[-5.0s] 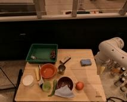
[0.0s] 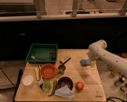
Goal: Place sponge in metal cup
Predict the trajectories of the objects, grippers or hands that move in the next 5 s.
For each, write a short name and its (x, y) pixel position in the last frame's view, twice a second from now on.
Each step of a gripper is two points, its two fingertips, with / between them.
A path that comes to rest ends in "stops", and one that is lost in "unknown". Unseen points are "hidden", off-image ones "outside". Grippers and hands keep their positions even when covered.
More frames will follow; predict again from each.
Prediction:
robot's right gripper: (92, 67)/(88, 55) (92, 67)/(87, 55) (92, 67)/(87, 56) (92, 67)/(87, 56) (92, 67)/(86, 56) (92, 67)/(86, 57) (93, 67)/(86, 57) (93, 67)/(86, 58) stops

